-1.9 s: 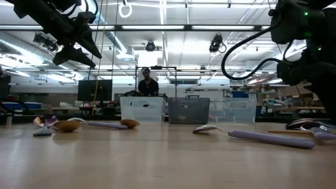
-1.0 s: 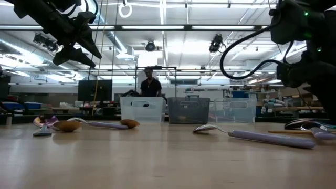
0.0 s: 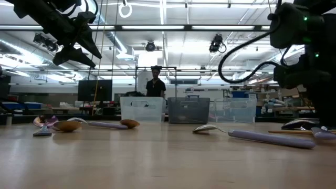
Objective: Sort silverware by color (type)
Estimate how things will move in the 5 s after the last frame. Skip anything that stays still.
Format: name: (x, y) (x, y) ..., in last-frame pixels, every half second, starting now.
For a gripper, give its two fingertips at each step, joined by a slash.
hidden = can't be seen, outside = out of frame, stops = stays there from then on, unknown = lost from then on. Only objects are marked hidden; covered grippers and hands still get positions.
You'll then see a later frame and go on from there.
teal-handled metal spoon: (310, 124) (308, 124) (303, 119) (295, 106) (265, 93) (235, 76) (218, 59) (214, 57) (214, 59) (217, 63) (220, 74)
robot's left gripper: (96, 67)/(102, 59) (95, 67)/(102, 59) (95, 67)/(102, 59) (97, 65)/(103, 57) (115, 41)/(119, 30) (117, 36)/(121, 25) (116, 22)/(119, 12) (114, 14)/(117, 3) (115, 20)/(118, 10) (113, 37)/(118, 28) (112, 41)/(117, 31)
robot's right gripper: (331, 130)/outside (334, 137)/outside outside (303, 112)/(305, 112) (258, 96)/(260, 97) (225, 77)/(226, 78) (213, 56)/(213, 57) (208, 53)/(209, 54) (212, 60)/(212, 60) (215, 64)/(216, 65) (219, 76)/(220, 76)

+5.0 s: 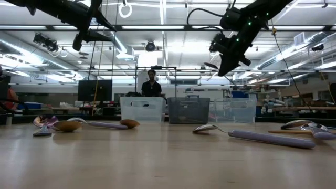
teal-handled metal spoon: (220, 74) (224, 81) (227, 88) (228, 97) (229, 103) (229, 107) (230, 111) (230, 113) stops
robot's right gripper: (219, 76)/(220, 76) (221, 85)/(222, 85) (225, 92)/(226, 92) (224, 100)/(225, 100) (224, 111)/(224, 111) (225, 112)/(226, 112) (223, 112)/(226, 112) (222, 110)/(227, 112) (212, 89)/(216, 91) (210, 73)/(215, 75) (217, 62)/(222, 65)

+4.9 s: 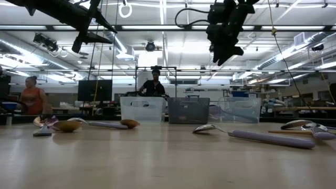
robot's left gripper: (113, 43)/(118, 33) (114, 41)/(119, 31) (117, 36)/(120, 24) (117, 35)/(120, 22) (117, 36)/(120, 24) (117, 36)/(120, 24) (116, 38)/(119, 26) (115, 39)/(119, 27) stops
robot's right gripper: (214, 62)/(219, 65) (226, 63)/(232, 67) (265, 78)/(269, 81) (307, 87)/(312, 90) (326, 107)/(334, 108) (334, 125)/outside outside outside outside outside outside

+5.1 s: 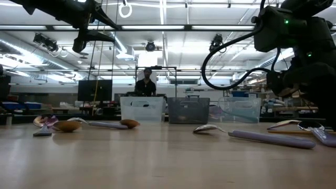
teal-handled metal spoon: (301, 125) (301, 120) (301, 115) (299, 109) (297, 103) (288, 94) (263, 80) (236, 61) (226, 65) (216, 70) (218, 79)
robot's right gripper: outside outside outside (325, 114)/(326, 114) (310, 106)/(312, 107) (295, 98)/(296, 98) (263, 85)/(264, 86) (232, 62)/(233, 63) (215, 62)/(215, 63) (213, 70)/(214, 70) (217, 81)/(218, 81)

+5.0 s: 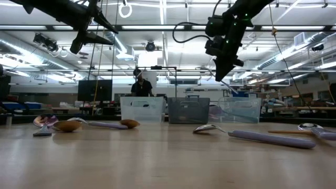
teal-handled metal spoon: (218, 79) (225, 92) (233, 102) (237, 109) (237, 112) stops
robot's left gripper: (114, 44)/(119, 34) (113, 46)/(118, 35) (113, 46)/(118, 35) (113, 46)/(118, 35) (113, 46)/(118, 36) (113, 46)/(118, 36) (112, 48)/(117, 38) (111, 51)/(117, 41) (118, 67)/(126, 56) (126, 82)/(136, 74) (128, 99)/(141, 95)
robot's right gripper: (217, 81)/(218, 81) (224, 92)/(225, 92) (234, 106)/(235, 106) (238, 114)/(238, 114) (238, 117)/(241, 117) (239, 115)/(244, 115) (231, 101)/(236, 101) (227, 91)/(232, 91) (234, 78)/(240, 80) (237, 56)/(243, 59) (228, 43)/(229, 46)

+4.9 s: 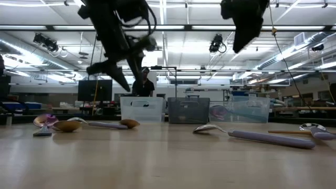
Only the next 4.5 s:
wooden spoon: (130, 124) (130, 124) (130, 124) (130, 124) (130, 124) (131, 124) (135, 124) (150, 74) (145, 78) (171, 70)
robot's left gripper: (130, 92)/(142, 87) (125, 107)/(137, 104) (128, 92)/(139, 89) (128, 114)/(140, 112) (128, 121)/(140, 122) (127, 135)/(135, 136) (135, 131)/(136, 131) (156, 79)/(156, 79) (151, 78)/(152, 78) (174, 69)/(174, 69)
robot's right gripper: (234, 51)/(236, 53) (207, 15)/(207, 21) (210, 34)/(210, 39) (205, 25)/(205, 32) (208, 22)/(207, 30) (208, 20)/(206, 27) (209, 18)/(207, 26) (207, 16)/(206, 23) (197, 24)/(198, 31) (202, 38)/(206, 42)

